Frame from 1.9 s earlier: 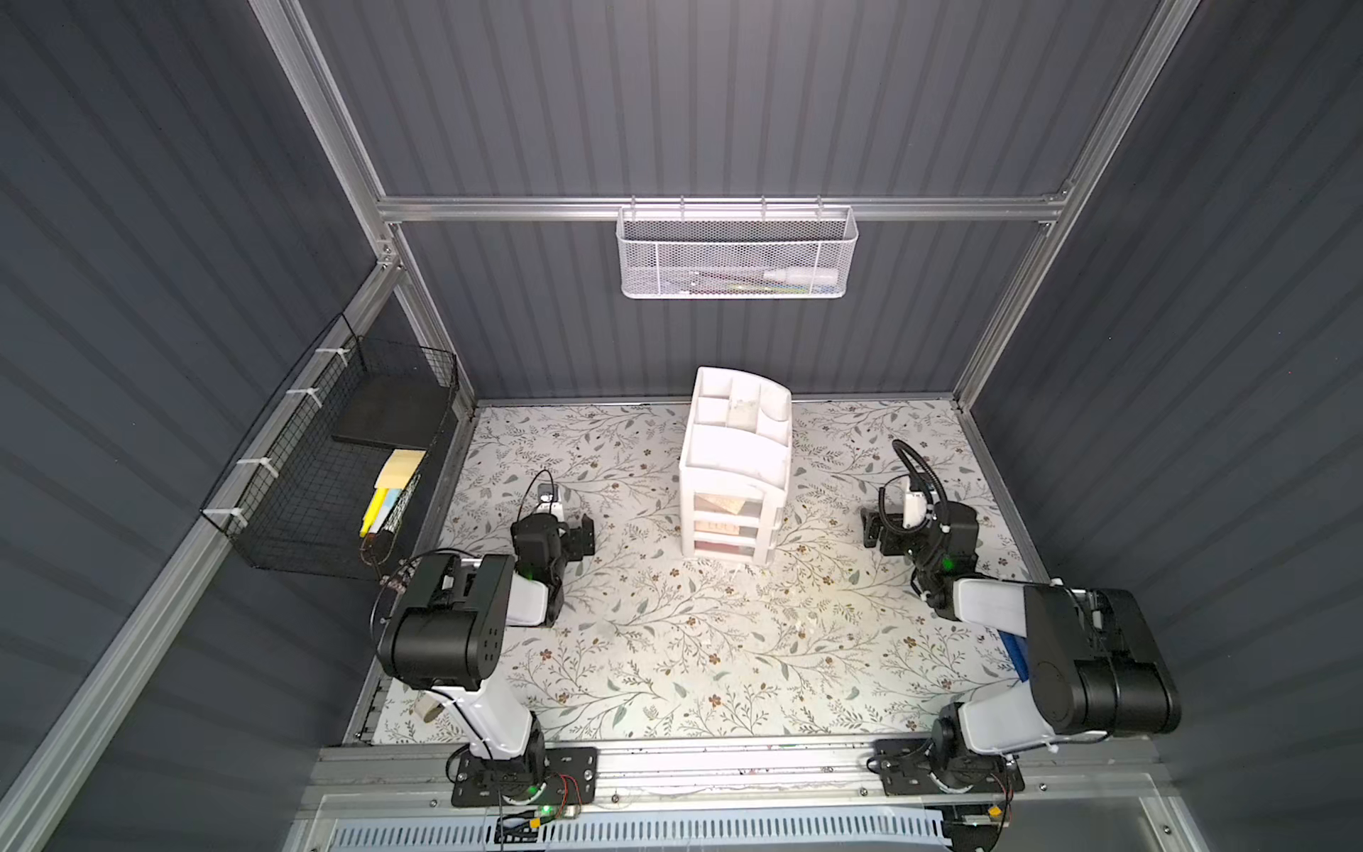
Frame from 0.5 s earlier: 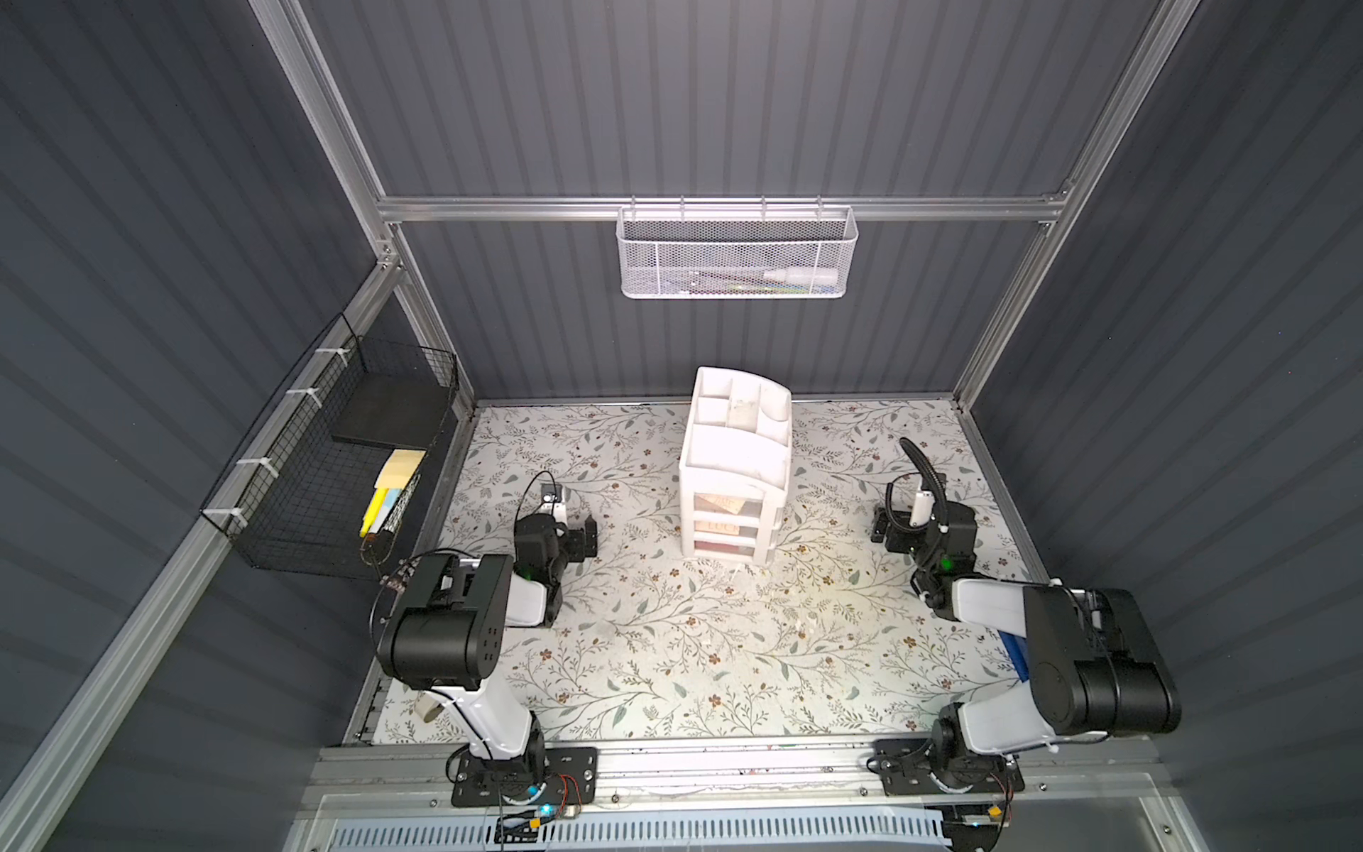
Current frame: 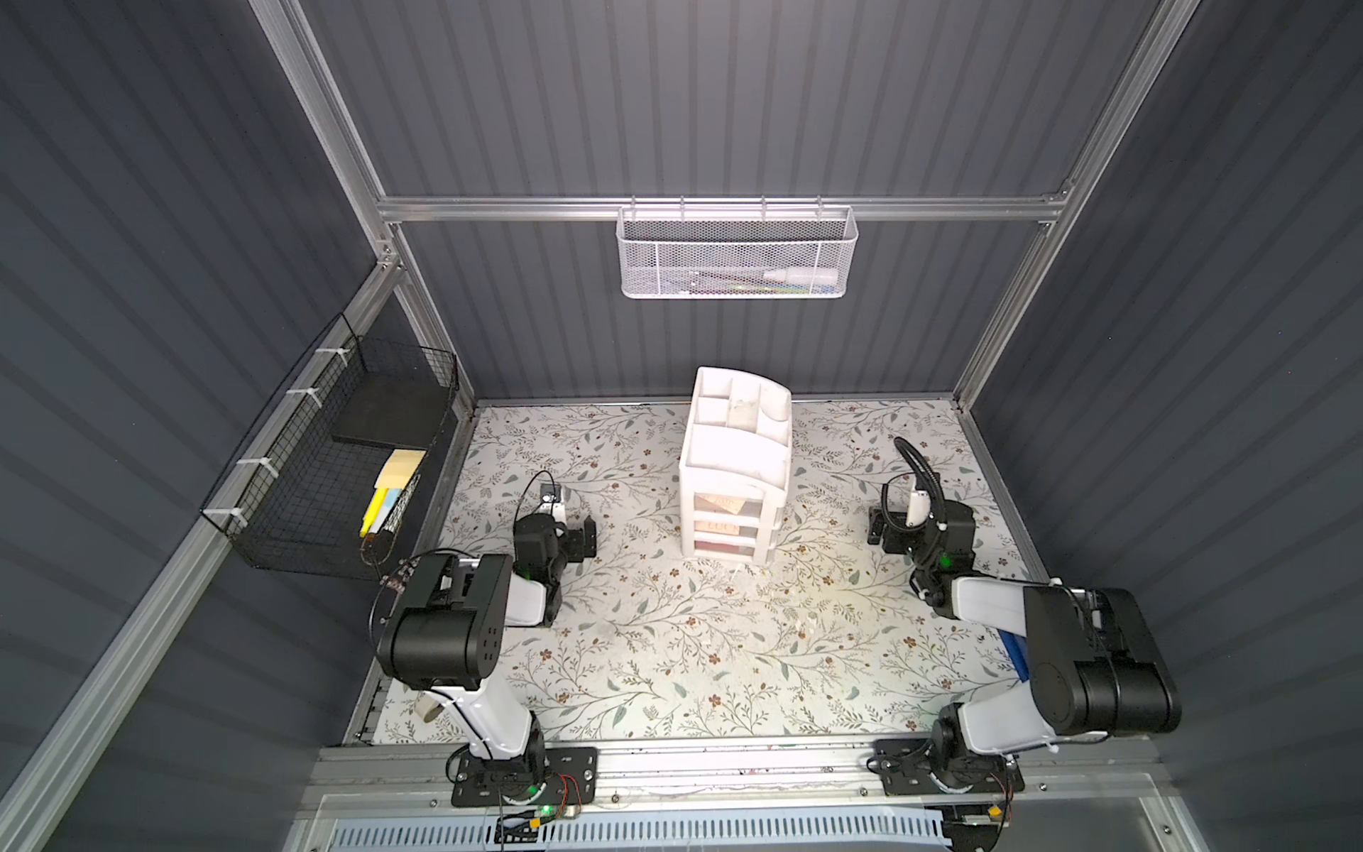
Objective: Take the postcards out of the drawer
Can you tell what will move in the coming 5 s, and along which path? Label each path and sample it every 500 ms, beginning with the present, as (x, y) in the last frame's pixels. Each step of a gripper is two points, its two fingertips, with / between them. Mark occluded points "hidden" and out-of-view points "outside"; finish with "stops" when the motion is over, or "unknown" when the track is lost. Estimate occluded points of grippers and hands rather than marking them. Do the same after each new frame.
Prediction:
white drawer organizer: (735, 464) (735, 464) (735, 464) (735, 464) (735, 464) (735, 464) (735, 464) (735, 464) (733, 468) (720, 482) (693, 501)
clear plastic drawer: (735, 454) (735, 454) (735, 454) (735, 454) (735, 454) (735, 454) (735, 454) (735, 454) (733, 457) (720, 471) (694, 491)
cream postcard with red characters: (730, 488) (730, 488) (730, 488) (730, 488) (730, 488) (730, 488) (730, 488) (730, 488) (727, 491) (715, 503) (692, 524)
robot's left gripper: (537, 517)/(586, 517) (538, 514)/(587, 514) (534, 516)/(583, 515) (524, 490)/(579, 487) (527, 435)/(582, 426) (605, 384)/(652, 378) (677, 414)/(705, 414) (685, 416)/(706, 416) (694, 413)/(699, 413) (682, 425)/(687, 425) (642, 465)/(647, 465)
robot's right gripper: (871, 511)/(921, 514) (869, 512)/(918, 513) (864, 513)/(913, 512) (898, 476)/(952, 487) (905, 472)/(960, 487) (872, 461)/(910, 474) (863, 476)/(894, 490) (862, 485)/(894, 498) (862, 489)/(893, 503) (849, 487)/(873, 503) (788, 506)/(806, 519)

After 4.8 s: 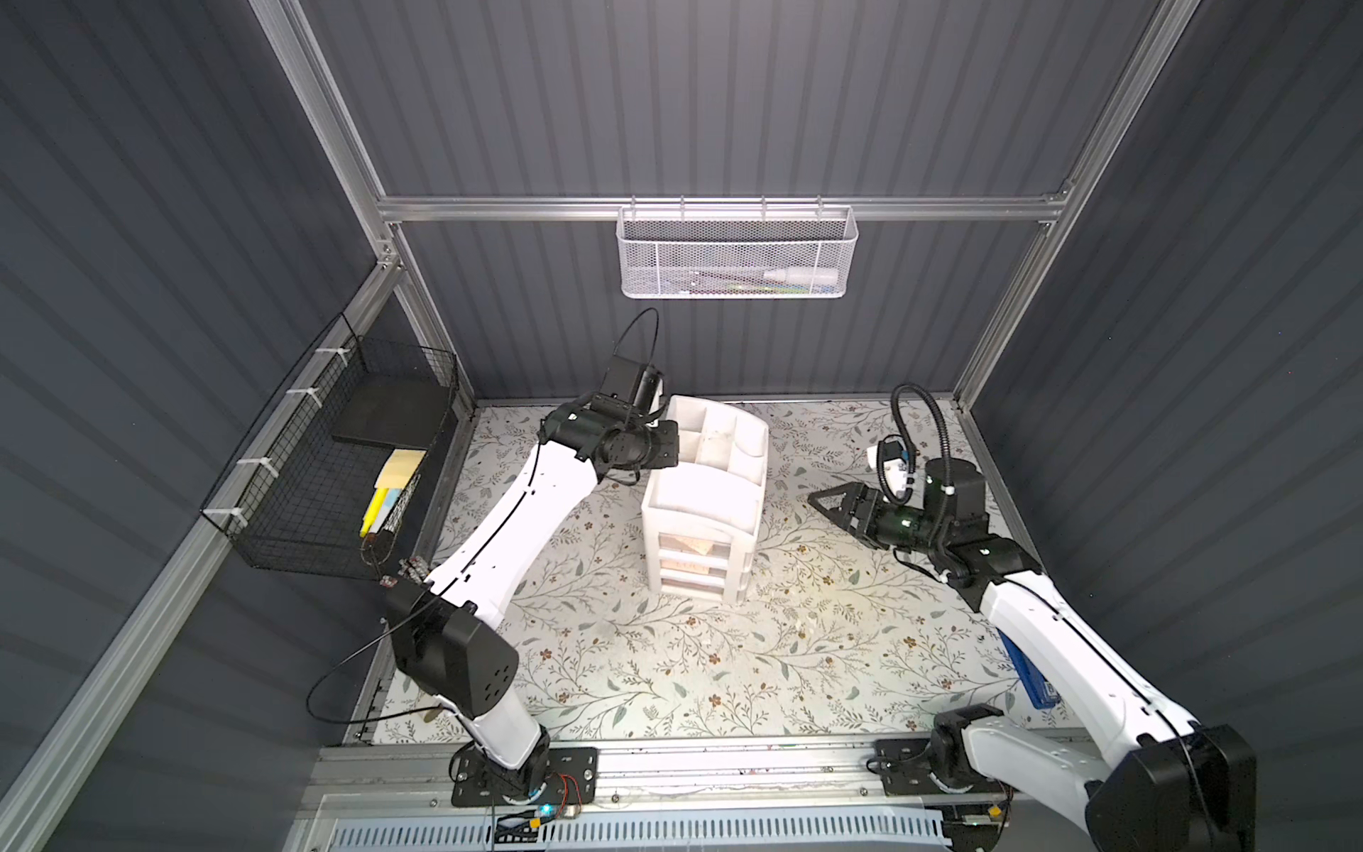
white drawer organizer: (705, 496) (676, 509) (661, 510) stops
clear plastic drawer: (705, 486) (677, 498) stops
cream postcard with red characters: (701, 520) (678, 531) (668, 530) stops
robot's left gripper: (662, 447)/(667, 447) (620, 475)/(626, 475) (612, 464)/(616, 463) stops
robot's right gripper: (811, 498)/(830, 512) (759, 515)/(775, 528) (739, 512)/(753, 524) (725, 497)/(733, 508) (722, 484)/(724, 498) stops

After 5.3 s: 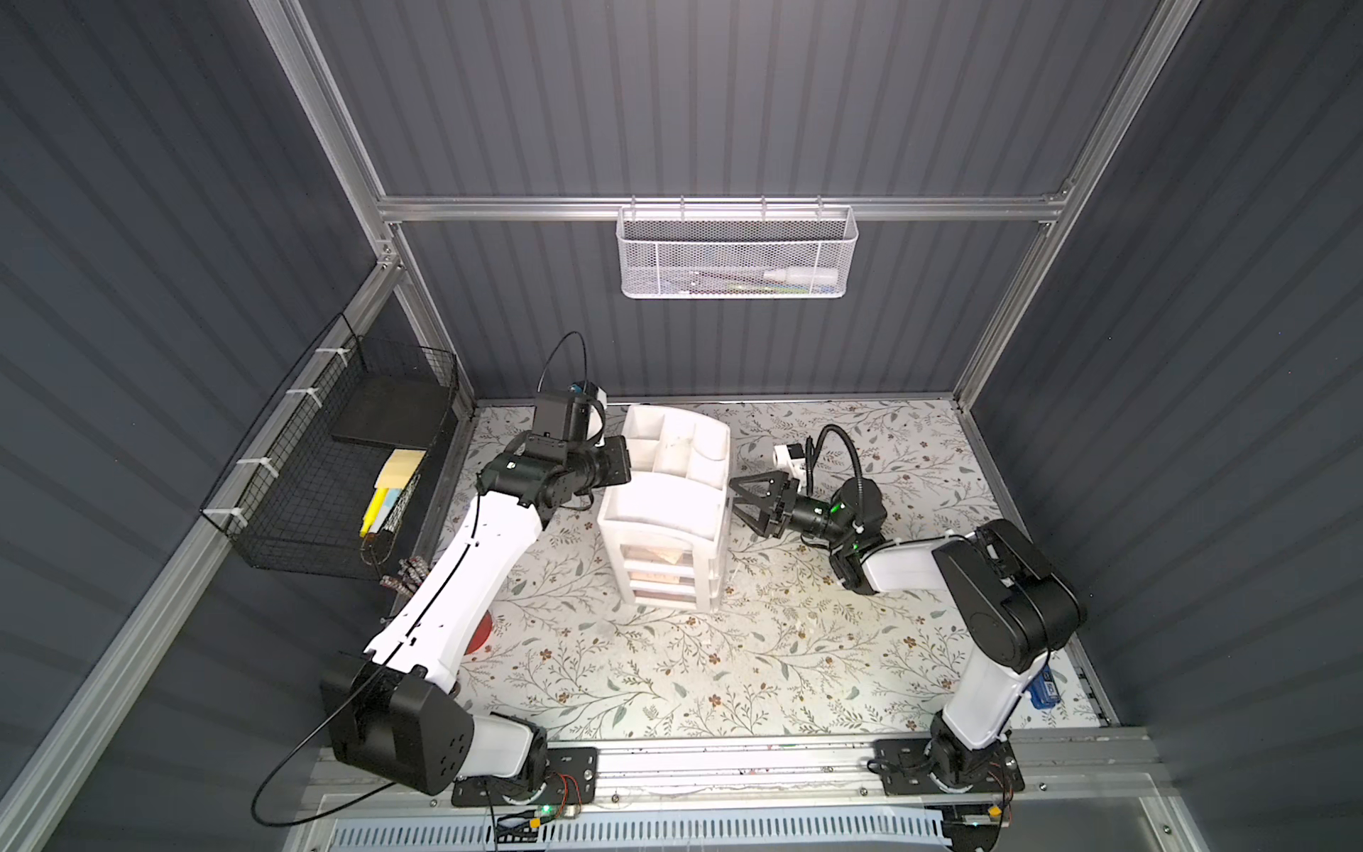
clear plastic drawer: (675, 494) (692, 494) (705, 494) (705, 494) (696, 494) (696, 494) (698, 494) (708, 496) (714, 498) stops
cream postcard with red characters: (679, 522) (701, 518) (713, 518) (716, 518) (707, 518) (707, 518) (709, 518) (716, 519) stops
robot's left gripper: (618, 456)/(623, 456) (614, 457)/(619, 457) (611, 460)/(615, 460) (606, 461)/(611, 461) (597, 464)/(601, 463) stops
robot's right gripper: (730, 483)/(726, 502) (749, 480)/(744, 499) (764, 482)/(758, 500) (769, 484)/(763, 502) (764, 495)/(760, 514) (748, 503)/(749, 517) (748, 508)/(749, 517) (757, 508)/(760, 517) (765, 509)/(767, 519) stops

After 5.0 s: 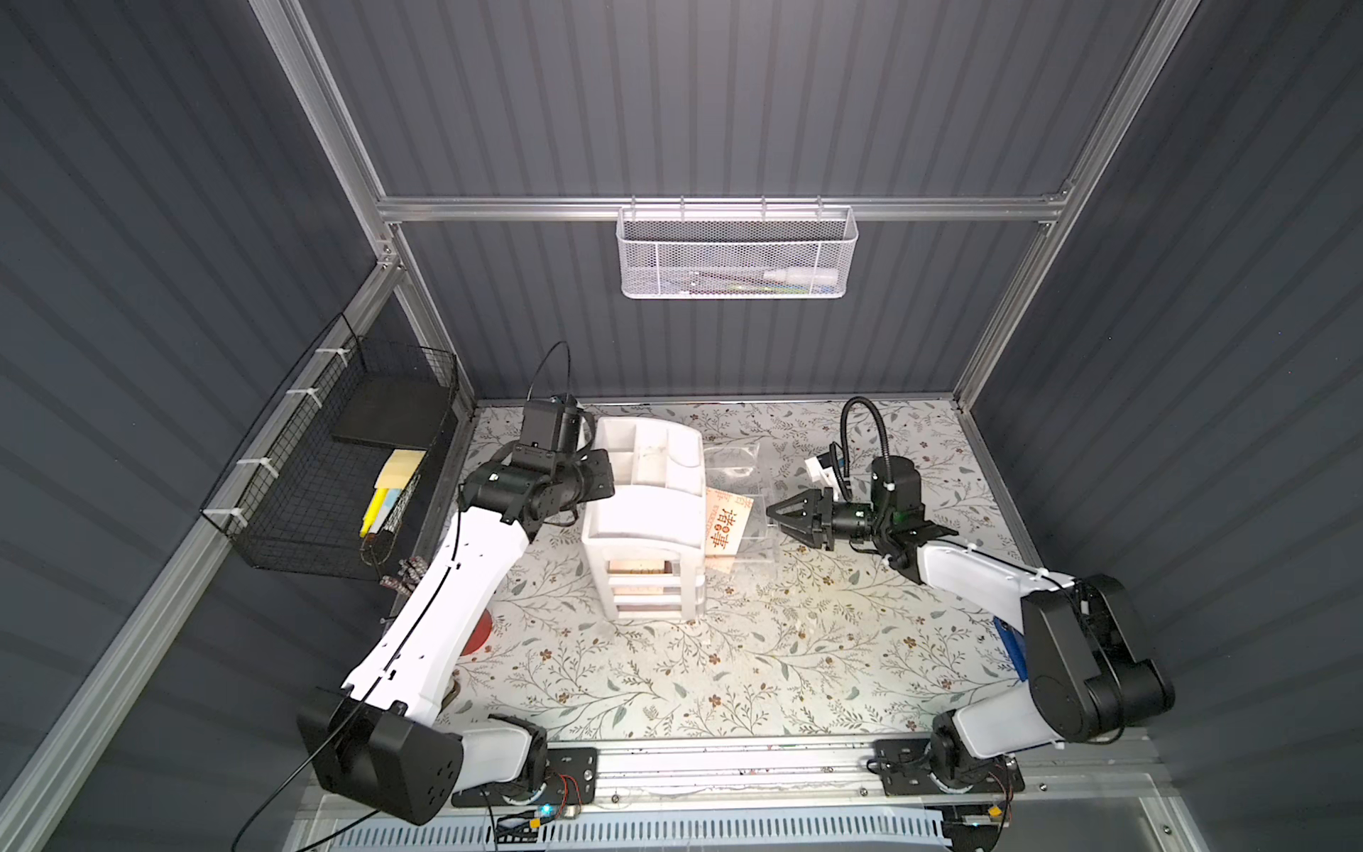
clear plastic drawer: (720, 501) (720, 501) (721, 505) (723, 509) (725, 513) (727, 519) (727, 523) stops
robot's left gripper: (593, 472)/(598, 471) (589, 478)/(594, 477) (586, 488)/(591, 486) (585, 489)/(589, 487) (586, 488)/(591, 486) (590, 488)/(594, 486) (592, 489)/(596, 488) (589, 493)/(593, 491) stops
robot's right gripper: (768, 511)/(771, 521) (769, 505)/(776, 520) (779, 475)/(798, 486) (746, 486)/(770, 489) (716, 495)/(750, 498) (708, 505)/(743, 509) (712, 513)/(752, 517) (714, 520)/(757, 524) (707, 523)/(750, 528) (704, 527)/(740, 532) (706, 536)/(744, 540)

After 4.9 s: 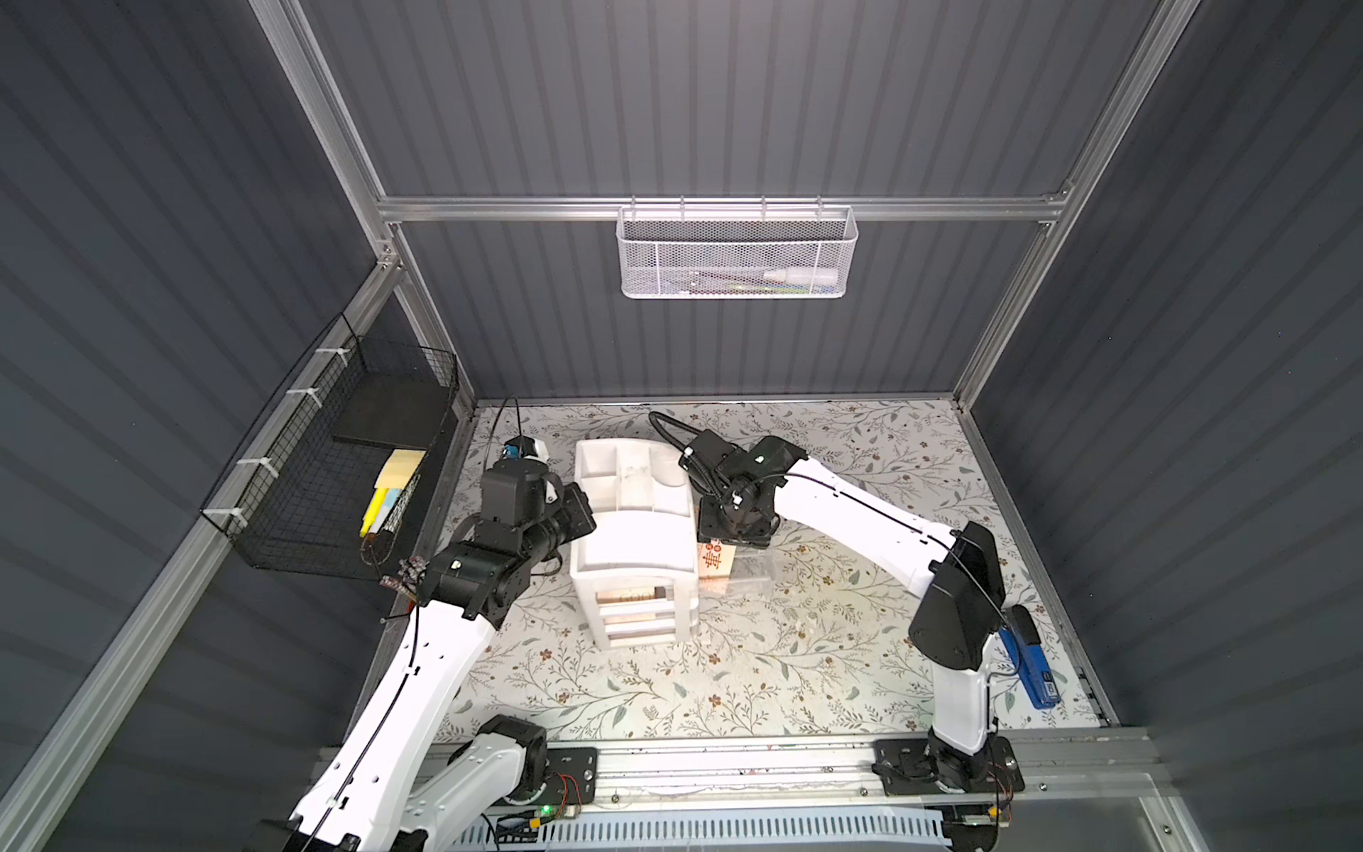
cream postcard with red characters: (711, 547) (710, 547) (702, 546) (701, 545) (701, 547) (699, 547) (693, 548) (690, 550) stops
robot's right gripper: (707, 536)/(744, 540) (701, 536)/(737, 541) (691, 530)/(723, 537) (685, 524)/(715, 532) (689, 529)/(722, 536) (687, 534)/(720, 541) (680, 532)/(709, 540) (675, 532)/(702, 540) stops

